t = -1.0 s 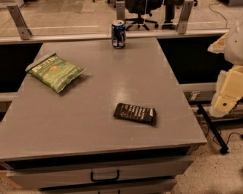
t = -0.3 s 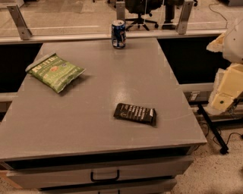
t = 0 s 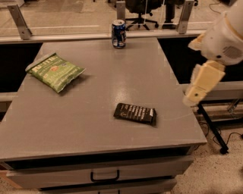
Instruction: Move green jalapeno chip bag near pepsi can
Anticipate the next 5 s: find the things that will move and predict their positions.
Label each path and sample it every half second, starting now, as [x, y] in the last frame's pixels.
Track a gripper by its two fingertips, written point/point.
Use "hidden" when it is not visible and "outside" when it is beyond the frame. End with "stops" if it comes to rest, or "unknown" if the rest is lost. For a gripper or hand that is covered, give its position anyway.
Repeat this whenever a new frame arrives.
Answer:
green chip bag: [55, 72] [55, 72] [55, 72] [55, 72] [55, 72] [55, 72] [55, 72] [54, 71] [52, 68] [67, 58] [90, 45]
robot gripper: [188, 103]/[187, 95] [148, 80]/[148, 73] [135, 72]/[134, 66] [121, 73]/[120, 67] [89, 75]/[88, 69] [78, 80]/[77, 72] [66, 85]/[65, 75] [59, 87]/[58, 77] [61, 81]/[60, 78] [75, 68]/[75, 65] [95, 53]/[95, 50]

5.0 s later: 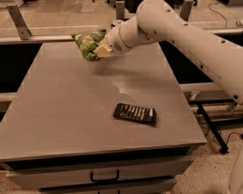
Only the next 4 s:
green chip bag: [90, 45] [110, 41] [125, 46] [135, 50] [139, 49] [143, 47] [144, 47] [144, 49] [144, 50]
robot gripper: [95, 53]/[95, 50] [113, 49]/[114, 46] [128, 54]/[128, 51] [138, 58]/[139, 55] [142, 57]/[142, 54] [146, 56]/[146, 53] [145, 54]/[146, 50] [143, 51]/[143, 46] [140, 49]/[141, 42]

